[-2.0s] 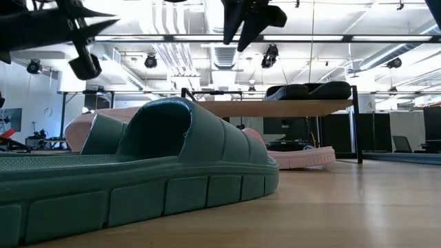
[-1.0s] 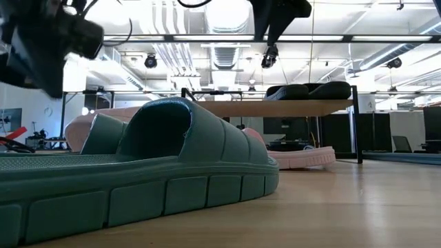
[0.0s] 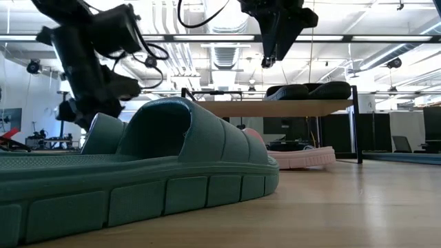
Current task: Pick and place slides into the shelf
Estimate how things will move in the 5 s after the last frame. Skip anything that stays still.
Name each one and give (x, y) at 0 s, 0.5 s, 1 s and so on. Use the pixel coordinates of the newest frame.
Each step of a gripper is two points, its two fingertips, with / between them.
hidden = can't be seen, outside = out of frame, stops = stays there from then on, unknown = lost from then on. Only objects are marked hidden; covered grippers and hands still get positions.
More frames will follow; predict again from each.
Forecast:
pink slide: (281, 152) (281, 152) (281, 152) (281, 152) (276, 152) (266, 152) (266, 152) (266, 152) (266, 152) (266, 152) (255, 152)
robot's left gripper: (115, 150)/(115, 150) (113, 139)/(113, 139) (109, 102)/(109, 102) (98, 111)/(98, 111) (99, 112)/(99, 112) (99, 112)/(99, 112) (108, 96)/(108, 96) (103, 139)/(103, 139) (134, 148)/(134, 148) (126, 83)/(126, 83) (83, 44)/(83, 44)
robot's right gripper: (269, 57)/(279, 60) (277, 49)/(285, 55) (278, 50)/(287, 56) (266, 122)/(278, 123) (237, 132)/(247, 134) (190, 100)/(199, 109) (217, 105)/(225, 112) (205, 83)/(214, 89) (204, 84)/(213, 91) (167, 91)/(178, 102) (165, 100)/(182, 119)

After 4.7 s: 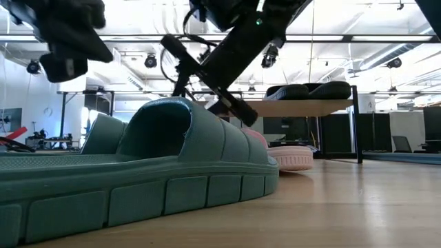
pink slide: (266, 152) (247, 153) (232, 153) (217, 153) (217, 153) (217, 153) (229, 144) (234, 119) (240, 95) (246, 89) (249, 90)
green slide: (131, 175) (131, 175) (127, 175) (121, 175) stops
green slide: (93, 152) (93, 152) (86, 152) (76, 152) stops
robot's left gripper: (109, 58)/(109, 58) (81, 45)/(81, 45) (76, 42)/(76, 42) (75, 54)/(75, 54) (72, 52)/(72, 52) (68, 44)/(68, 44) (63, 44)/(63, 44) (64, 57)/(64, 57) (71, 51)/(71, 51) stops
robot's right gripper: (166, 111)/(182, 125) (159, 115)/(175, 134) (134, 97)/(143, 114) (173, 104)/(194, 114) (180, 113)/(195, 127) (197, 127)/(206, 142) (202, 134)/(203, 135) (242, 63)/(242, 64) (236, 45)/(236, 45) (244, 83)/(244, 83) (242, 80)/(246, 88)

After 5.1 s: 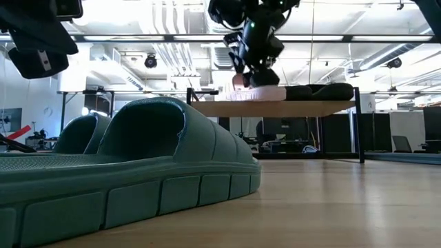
pink slide: (249, 90) (237, 89) (230, 89) (231, 89) (230, 89) (230, 89) (247, 92) (260, 94) stops
robot's left gripper: (73, 49)/(73, 49) (80, 46)/(80, 46) (82, 43)/(82, 43) (97, 36)/(97, 36) (100, 39)/(100, 39) (109, 46)/(109, 46) (115, 49)/(115, 49) (116, 48)/(116, 48) (156, 35)/(156, 35) (177, 47)/(177, 47) (185, 48)/(185, 48)
robot's right gripper: (240, 76)/(246, 85) (225, 44)/(235, 51) (231, 68)/(242, 75) (211, 69)/(219, 72) (208, 66)/(208, 66) (195, 81)/(195, 81) (216, 94)/(216, 94) (216, 98)/(216, 99) (231, 96)/(231, 96) (253, 106)/(253, 106) (258, 88)/(258, 88)

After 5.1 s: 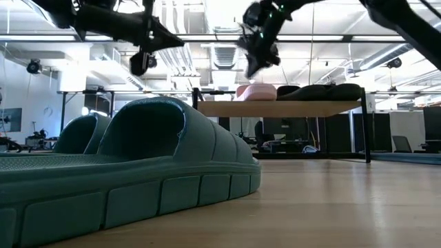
pink slide: (256, 92) (257, 92) (265, 92) (281, 92) (282, 92) (282, 92) (282, 92) (284, 92) stops
wooden shelf with black frame: (280, 119) (280, 119) (287, 119) (301, 119) stops
robot's left gripper: (184, 42)/(184, 42) (183, 41)/(183, 41) (182, 44)/(182, 44) (182, 44)/(182, 44) (203, 43)/(203, 43) (220, 72)/(220, 72) (231, 81)/(231, 81) (229, 92)/(229, 92) (226, 93)/(226, 93) (225, 94)/(225, 94) (221, 89)/(221, 89)
robot's right gripper: (246, 78)/(246, 78) (226, 94)/(226, 94) (236, 106)/(236, 106) (250, 107)/(250, 107) (249, 103)/(250, 103) (251, 103)/(251, 103) (251, 103)/(251, 103) (254, 103)/(255, 103) (256, 103)/(257, 103) (257, 101)/(257, 101) (247, 92)/(248, 92)

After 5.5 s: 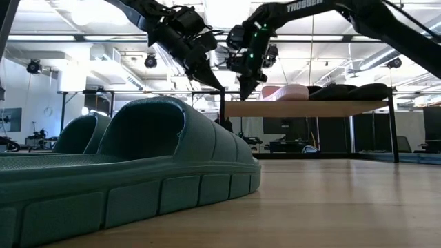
robot's left gripper: (220, 89)/(220, 89) (219, 91)/(219, 91) (219, 91)/(219, 91) (214, 91)/(214, 91) (208, 87)/(208, 87) (164, 85)/(164, 85) (138, 96)/(139, 93) (134, 94)/(136, 93) (129, 104)/(133, 103) (121, 121)/(124, 127) (129, 126)/(134, 132)
robot's right gripper: (243, 101)/(243, 101) (256, 110)/(256, 110) (252, 104)/(252, 104) (233, 101)/(233, 101) (221, 98)/(221, 98) (233, 86)/(233, 86) (233, 84)/(233, 84) (245, 61)/(245, 61) (259, 39)/(260, 39) (262, 26)/(263, 26) (262, 26)/(263, 26)

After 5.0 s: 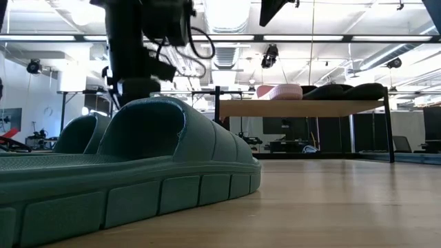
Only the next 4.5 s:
pink slide: hidden hidden (138, 73) (186, 14) (227, 48) (237, 74) (238, 87) (236, 90) (237, 91) (232, 87)
green slide: (76, 152) (74, 152) (65, 152) stops
robot's left gripper: (129, 126)/(134, 132) (127, 141)/(128, 147) (145, 88)/(145, 88) (196, 24)/(196, 24) (224, 49)/(224, 49) (231, 71)/(231, 71) (230, 87)/(230, 87) (224, 91)/(224, 91) (229, 89)/(229, 89) (218, 80)/(220, 84)
robot's right gripper: (262, 26)/(263, 26) (262, 26)/(263, 26) (266, 23)/(266, 23) outside outside outside (295, 2)/(295, 2) (297, 6)/(297, 6) (293, 21)/(293, 21) (294, 35)/(294, 35)

